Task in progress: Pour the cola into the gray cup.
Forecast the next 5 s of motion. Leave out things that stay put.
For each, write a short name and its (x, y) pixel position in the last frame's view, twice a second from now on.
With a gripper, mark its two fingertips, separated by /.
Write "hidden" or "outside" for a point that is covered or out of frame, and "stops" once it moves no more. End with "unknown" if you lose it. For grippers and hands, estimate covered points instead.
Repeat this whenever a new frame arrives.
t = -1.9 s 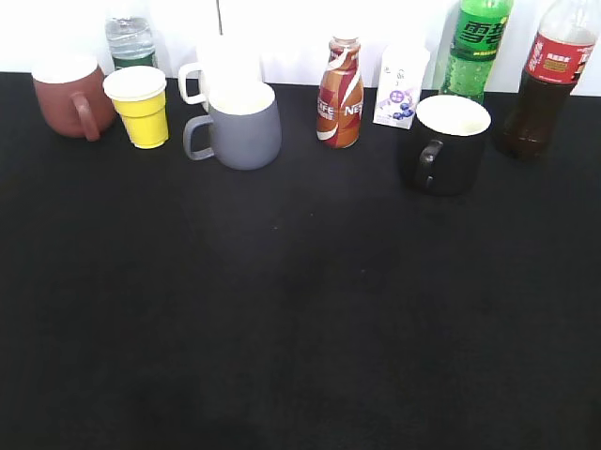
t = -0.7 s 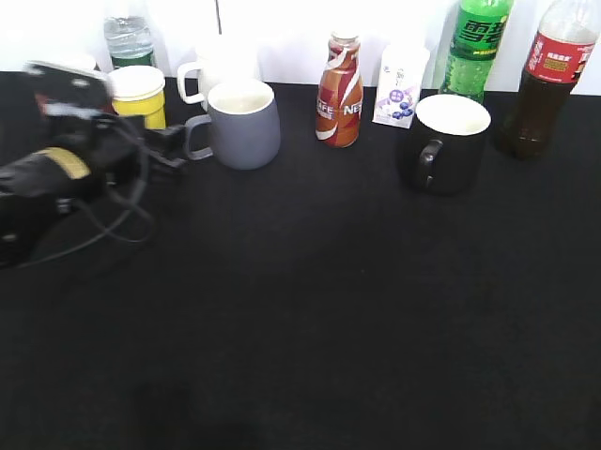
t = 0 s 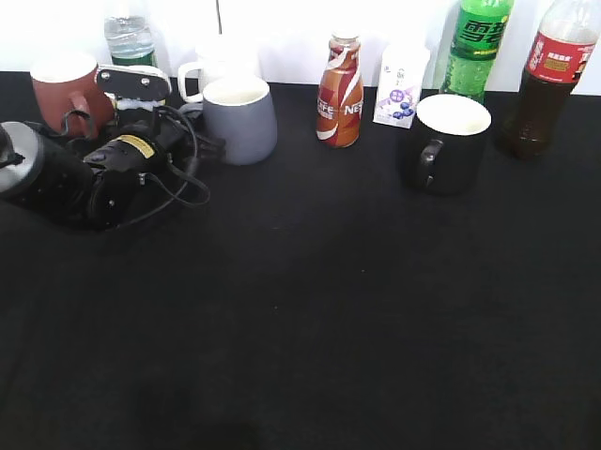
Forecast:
gray mug: (236, 121) (222, 103) (219, 120) (219, 124) (219, 119) (219, 117) (219, 117) (219, 117) (230, 140) (234, 155) (239, 168)
cola bottle: (551, 73) (551, 73) (551, 73) (551, 73) (551, 73) (551, 73) (551, 73) (549, 70) (493, 10) (398, 25) (377, 37)
robot's left gripper: (196, 117)/(203, 118) (157, 57)/(164, 59) (179, 91)/(185, 94) (179, 91)/(185, 94) (179, 84)/(185, 87) (179, 84)/(185, 86) (179, 84)/(185, 86) (179, 84)/(185, 86) (195, 96)/(201, 100) (200, 112)/(206, 116) (210, 121)/(216, 126)
robot's right gripper: outside outside outside outside (551, 93)/(599, 93) (519, 107)/(567, 103) (502, 101)/(541, 95) (502, 94)/(530, 88) outside (369, 51)/(385, 6) (374, 34)/outside

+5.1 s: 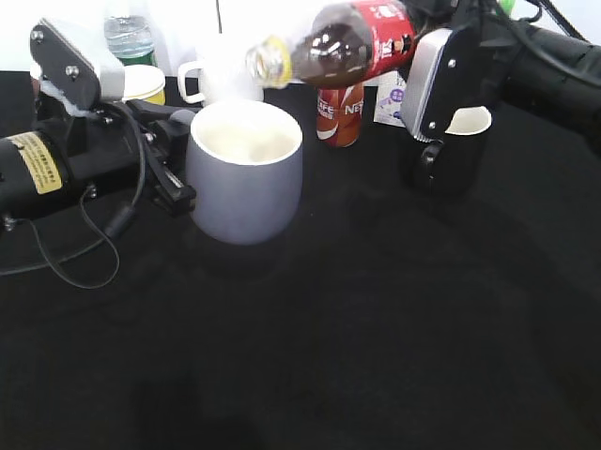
gray mug: (240, 171) (241, 169) (241, 170) (240, 167) (238, 160) (226, 128) (232, 123) (236, 124) stops
cola bottle: (374, 39) (374, 40) (374, 38) (375, 30) (385, 19) (477, 4) (542, 4) (562, 5) (563, 9) (553, 62) (549, 75)
robot's left gripper: (211, 122)/(216, 126) (212, 118)/(217, 123) (212, 120)/(217, 124) (212, 120)/(217, 124) (206, 113)/(212, 117) (174, 105)/(180, 106) (201, 104)/(207, 105) (193, 110)/(208, 111) (162, 125)/(182, 127) (105, 94)/(130, 96) (98, 99)/(129, 103)
robot's right gripper: (375, 33)/outside (385, 18)/outside (386, 15)/outside (386, 12)/outside (346, 30)/outside outside outside outside outside (511, 93)/(538, 91) (533, 115)/(588, 111)

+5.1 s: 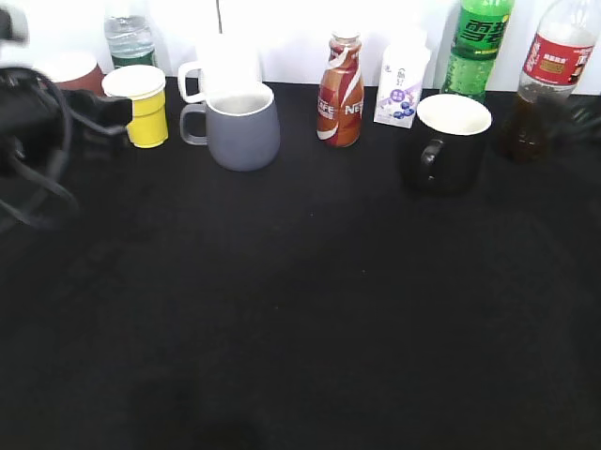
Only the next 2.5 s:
robot's left gripper: (92, 102)/(126, 106) outside outside stops
robot's right gripper: (546, 103)/outside (584, 220)/outside outside stops

